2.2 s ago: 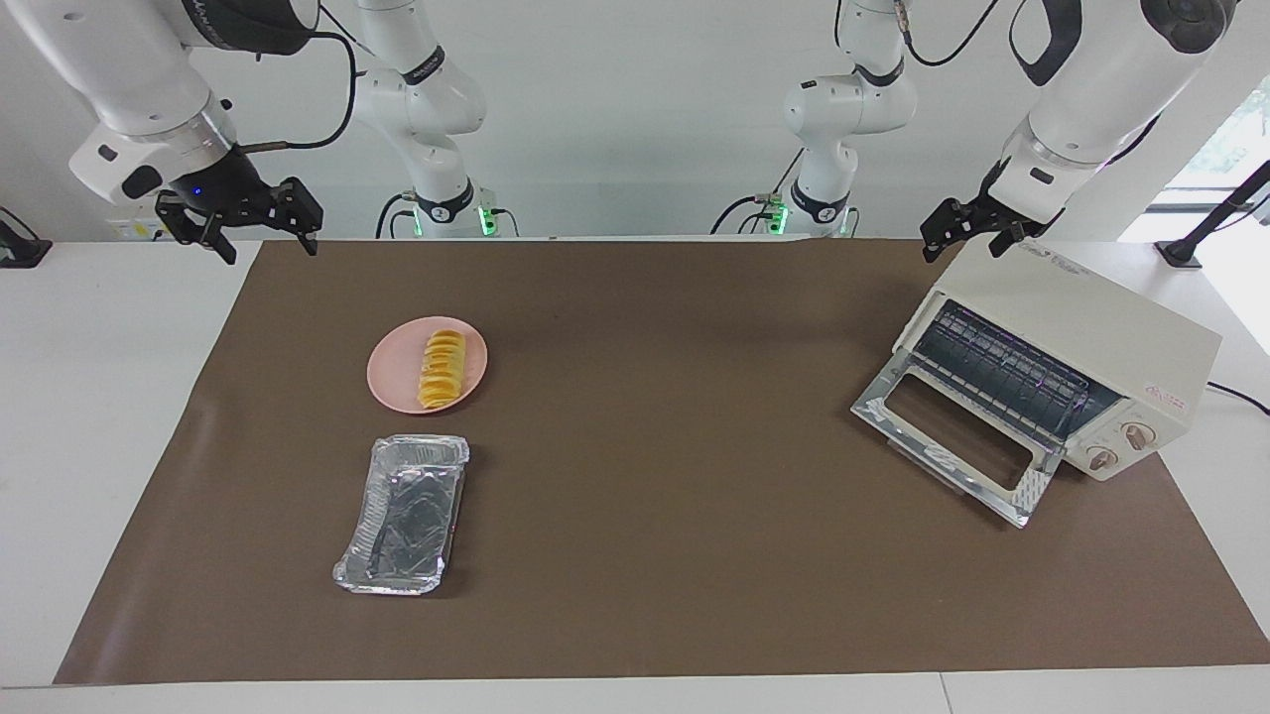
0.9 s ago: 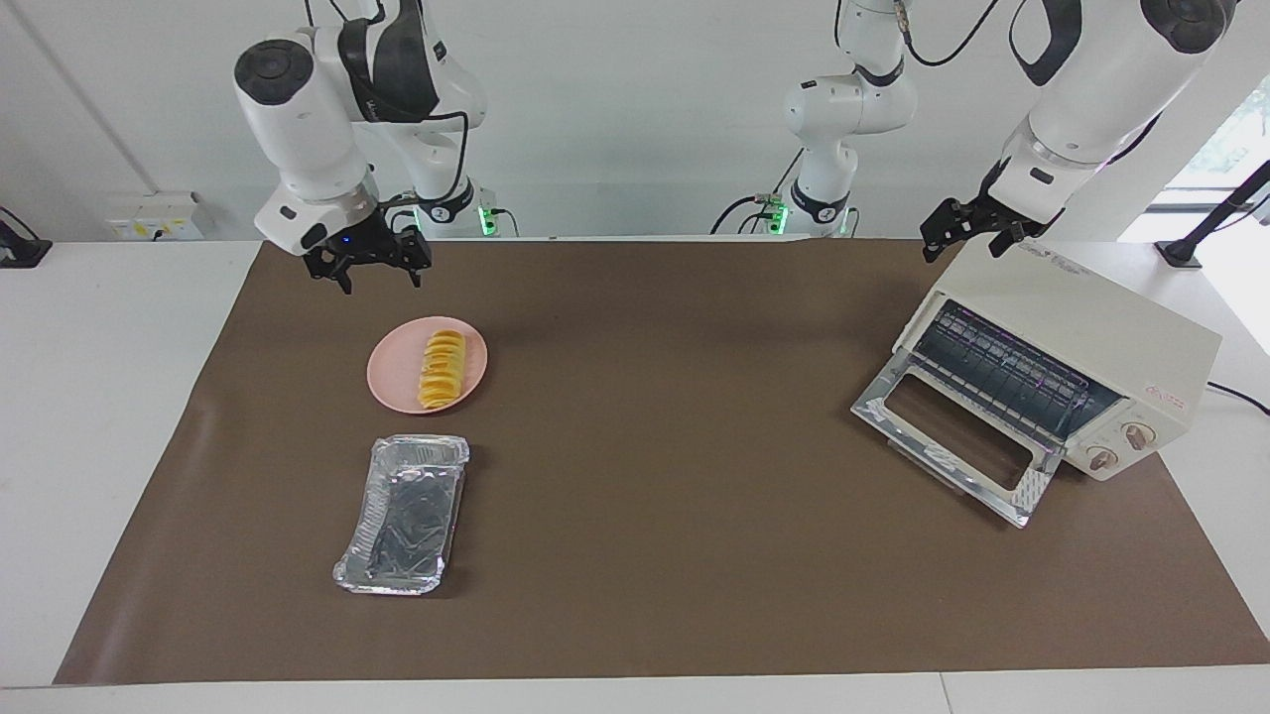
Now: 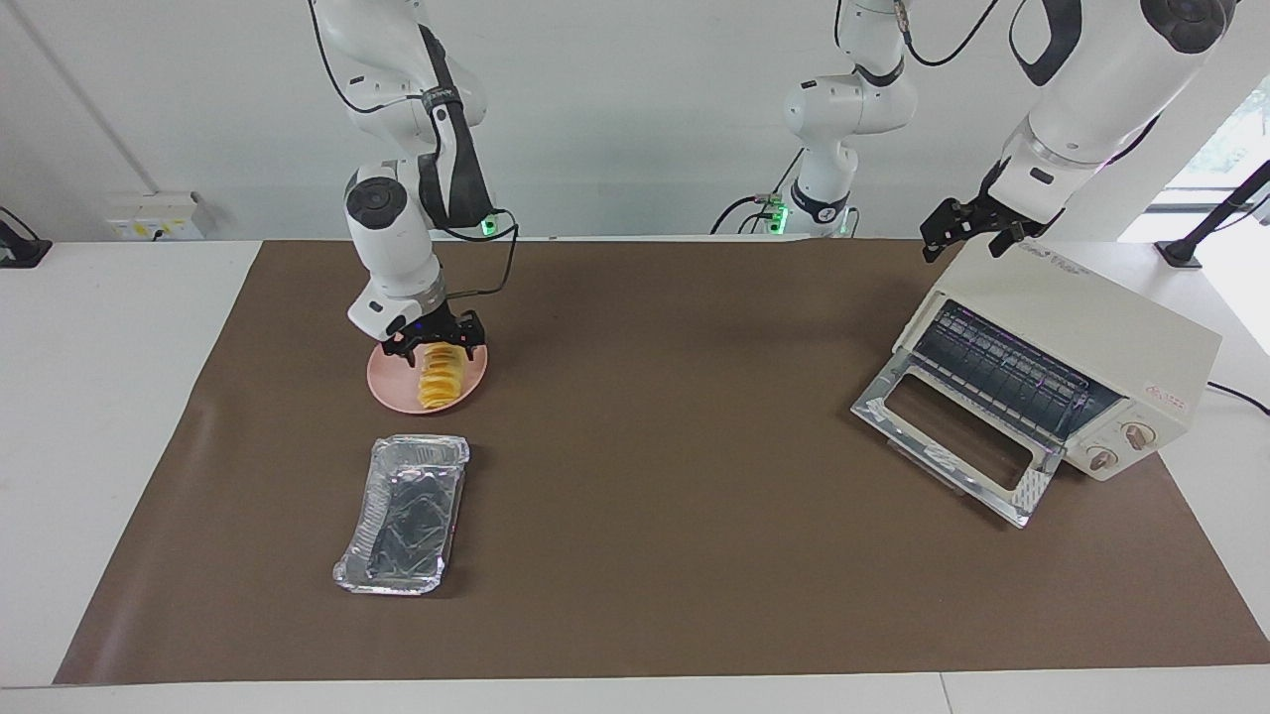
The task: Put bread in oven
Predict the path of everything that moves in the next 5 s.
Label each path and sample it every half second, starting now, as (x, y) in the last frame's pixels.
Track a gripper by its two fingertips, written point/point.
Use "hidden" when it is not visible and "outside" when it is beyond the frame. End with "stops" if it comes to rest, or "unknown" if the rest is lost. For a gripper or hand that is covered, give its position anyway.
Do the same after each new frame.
yellow ridged bread: (442, 369) (442, 369) (442, 369) (442, 369) (422, 414) (402, 459) (399, 514) (401, 537) stops
robot's right gripper: (414, 364)/(468, 358) (421, 367)/(472, 361) (439, 372)/(456, 370) (441, 368)/(447, 367) (411, 376)/(419, 375) (390, 427)/(399, 426) (398, 503)/(406, 501) (401, 528)/(409, 527) (375, 526)/(426, 519) (336, 518)/(402, 509) (322, 518)/(385, 507)

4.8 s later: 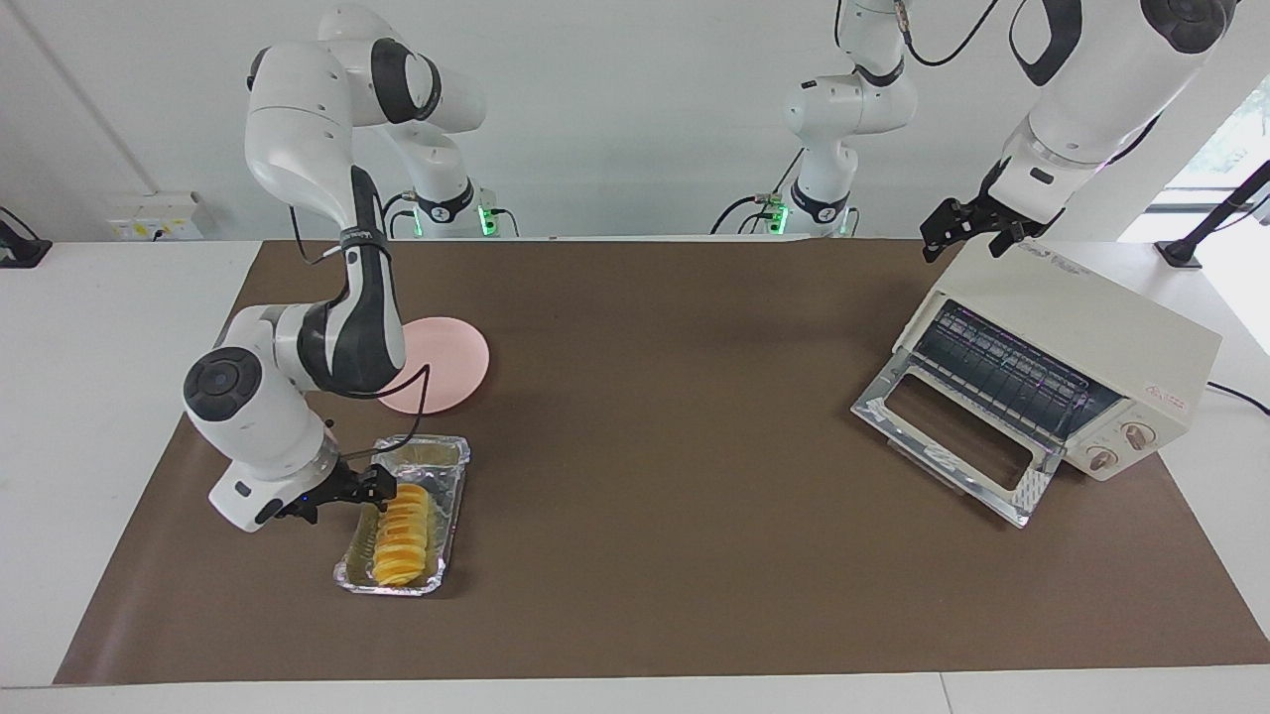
yellow ridged bread: (403, 535) (399, 535) (405, 530) (410, 522) (506, 484) (631, 442) (695, 426) (684, 426) stops
foil tray: (405, 514) (405, 513) (405, 510) (412, 500) (513, 462) (640, 424) (707, 410) (695, 408) stops
robot's right gripper: (315, 518)/(380, 507) (331, 519)/(383, 509) (366, 515)/(369, 515) (367, 506)/(368, 506) (446, 463)/(447, 463) (606, 416)/(607, 416) (661, 410)/(662, 410) (650, 409)/(651, 409) (619, 411)/(656, 409) (529, 407)/(586, 411) (392, 409)/(452, 407)

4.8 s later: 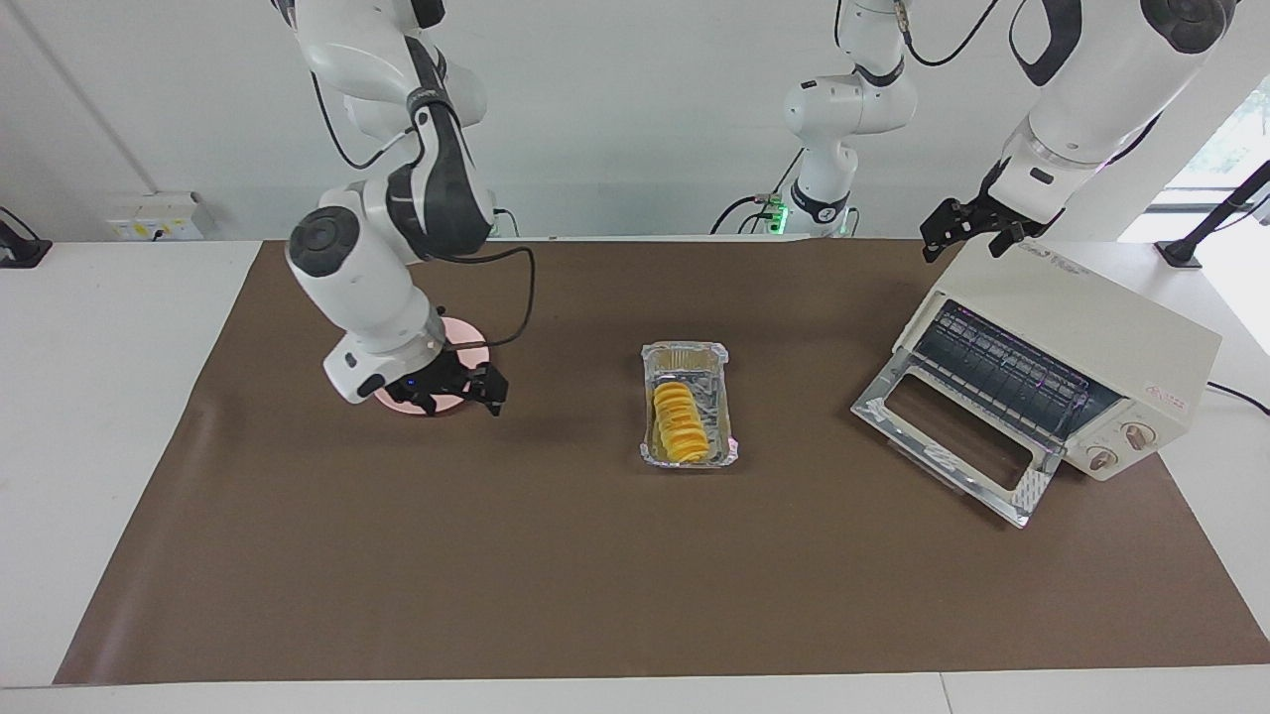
yellow ridged bread: (679, 422) (679, 422) (679, 422) (679, 422) (679, 422) (689, 422) (713, 422) (737, 422) (826, 430) (942, 426) (994, 399)
foil tray: (687, 405) (687, 405) (687, 405) (687, 405) (687, 405) (697, 405) (722, 405) (747, 405) (830, 410) (942, 405) (994, 382)
robot's left gripper: (933, 257)/(995, 251) (932, 257)/(994, 251) (894, 265)/(959, 264) (778, 300)/(843, 299) (645, 395)/(705, 394) (624, 408)/(672, 406) (640, 404)/(653, 403) (665, 404)/(666, 404) (777, 414)/(777, 414) (926, 432)/(927, 432) (971, 403)/(971, 402)
robot's right gripper: (430, 411)/(489, 411) (333, 374)/(397, 368) (283, 318)/(354, 309) (258, 271)/(332, 262) stops

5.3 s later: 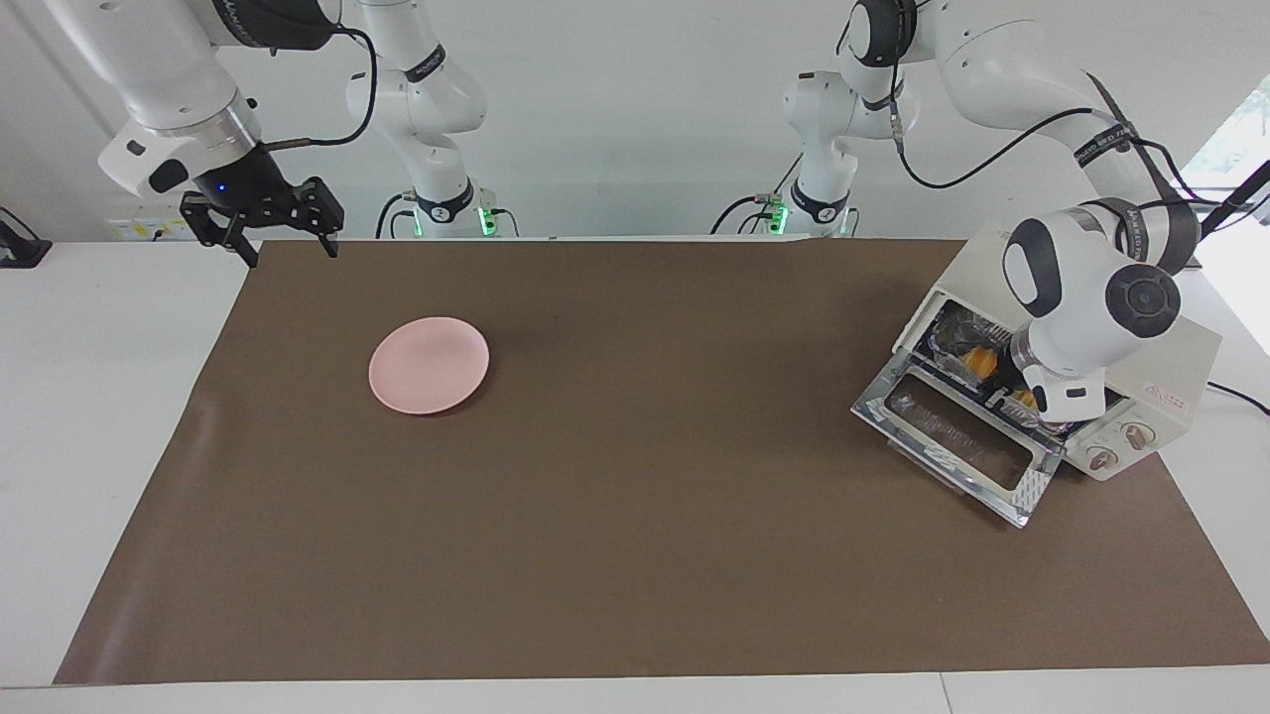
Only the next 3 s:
robot's left gripper: (988, 391)/(988, 390) (992, 393)/(997, 385) (1000, 435)/(1029, 395) (997, 379)/(1044, 348) (985, 241)/(1049, 235) (963, 239)/(1029, 238) (959, 243)/(1025, 242)

